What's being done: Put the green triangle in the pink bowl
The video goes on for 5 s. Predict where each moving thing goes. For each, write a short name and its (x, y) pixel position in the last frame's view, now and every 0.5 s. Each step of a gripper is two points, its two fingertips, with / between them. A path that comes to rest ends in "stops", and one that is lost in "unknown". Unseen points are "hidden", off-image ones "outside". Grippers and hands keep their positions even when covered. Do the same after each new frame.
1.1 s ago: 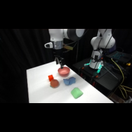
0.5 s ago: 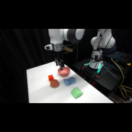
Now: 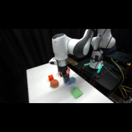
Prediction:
green triangle block: (77, 93) (77, 93) (77, 93) (77, 93) (77, 93) (77, 93) (76, 93) (76, 93) (72, 89) (65, 80) (62, 72)
gripper: (62, 76)/(66, 82) (69, 80)/(75, 87) (74, 82)/(80, 89) (75, 85)/(81, 93) (76, 87)/(82, 94) (76, 88)/(83, 95) (75, 89)/(81, 95) (76, 91)/(79, 94) (72, 87)/(75, 90) (65, 78)/(68, 81) (63, 71)/(63, 73)

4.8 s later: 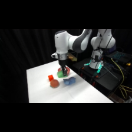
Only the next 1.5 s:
green triangle block: (62, 74) (62, 70) (63, 67) (64, 66)
gripper: (63, 73)/(64, 76) (63, 69)/(64, 71) (65, 67)/(65, 69) (66, 66)/(66, 67)

